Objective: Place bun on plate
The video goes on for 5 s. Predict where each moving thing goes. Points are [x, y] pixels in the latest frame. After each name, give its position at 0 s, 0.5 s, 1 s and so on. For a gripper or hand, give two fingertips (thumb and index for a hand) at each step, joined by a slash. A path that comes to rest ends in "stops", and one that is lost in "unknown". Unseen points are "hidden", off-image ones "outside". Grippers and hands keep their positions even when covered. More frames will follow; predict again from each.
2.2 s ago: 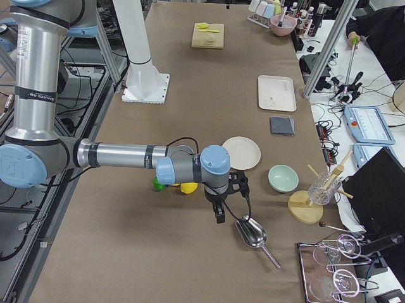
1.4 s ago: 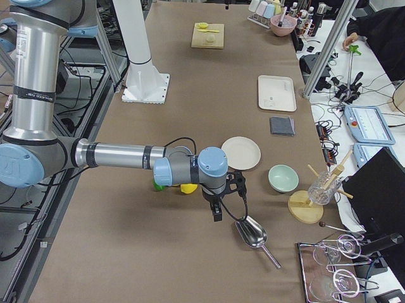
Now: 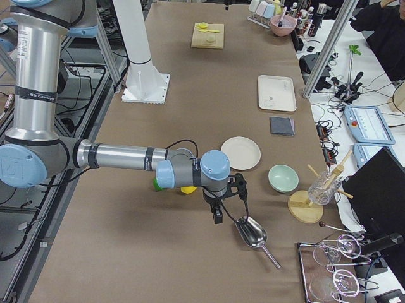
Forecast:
round cream plate: [241, 153] [241, 153] [241, 153] [241, 153] [241, 153] [241, 153] [241, 153] [239, 141] [236, 124] [226, 105] [215, 86]
human hand: [387, 3]/[394, 1] [387, 3]/[393, 1] [386, 4]/[393, 1] [370, 20]/[373, 20] [347, 44]/[343, 48] [350, 44]/[346, 49] [354, 44]/[348, 49] stops
robot's right gripper: [212, 197]/[217, 219] [214, 197]/[219, 219] [214, 194]/[220, 215] [226, 175]/[229, 194] [234, 159]/[236, 174] [233, 159]/[235, 172] [233, 163]/[235, 174] [235, 165]/[235, 168] [235, 142]/[235, 143] [221, 102]/[221, 103] [211, 91]/[211, 92]

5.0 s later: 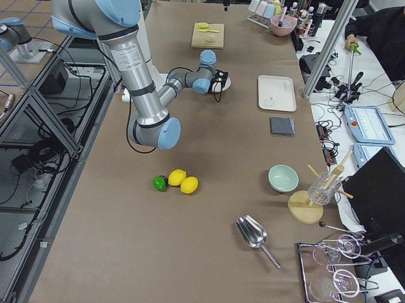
small pale bun: [211, 39] [211, 39] [211, 39] [211, 39] [211, 39] [211, 39] [213, 39] [213, 57] [213, 76] [213, 80] [213, 82]
robot's left gripper: [228, 2]/[225, 8] [227, 3]/[225, 8] [221, 15]/[221, 20] [211, 28]/[211, 33] [209, 33]/[208, 38] [209, 36]/[208, 38] [212, 40]/[212, 40] [215, 59]/[215, 60] [211, 78]/[211, 79] [210, 79]/[210, 82] [211, 76]/[211, 82]
robot's right gripper: [211, 91]/[211, 92] [214, 86]/[211, 96] [226, 96]/[223, 109] [232, 115]/[231, 129] [233, 120]/[232, 135] [233, 120]/[232, 135] [232, 130]/[230, 146] [229, 141]/[228, 157] [229, 145]/[228, 161] stops

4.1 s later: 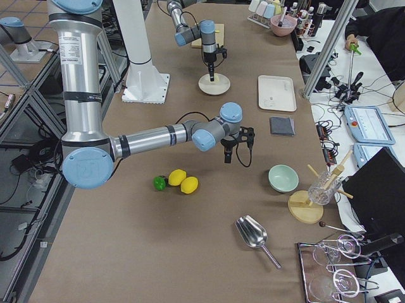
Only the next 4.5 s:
robot's left gripper: [211, 79]/[211, 80] [210, 79]/[210, 82] [211, 75]/[211, 81] [223, 62]/[223, 68] [240, 23]/[236, 31] outside/[233, 1] outside outside stops
robot's right gripper: [229, 145]/[228, 161] [229, 145]/[228, 161] [229, 144]/[228, 161] [234, 149]/[234, 166] [236, 168]/[240, 187] [234, 181]/[240, 201] stops

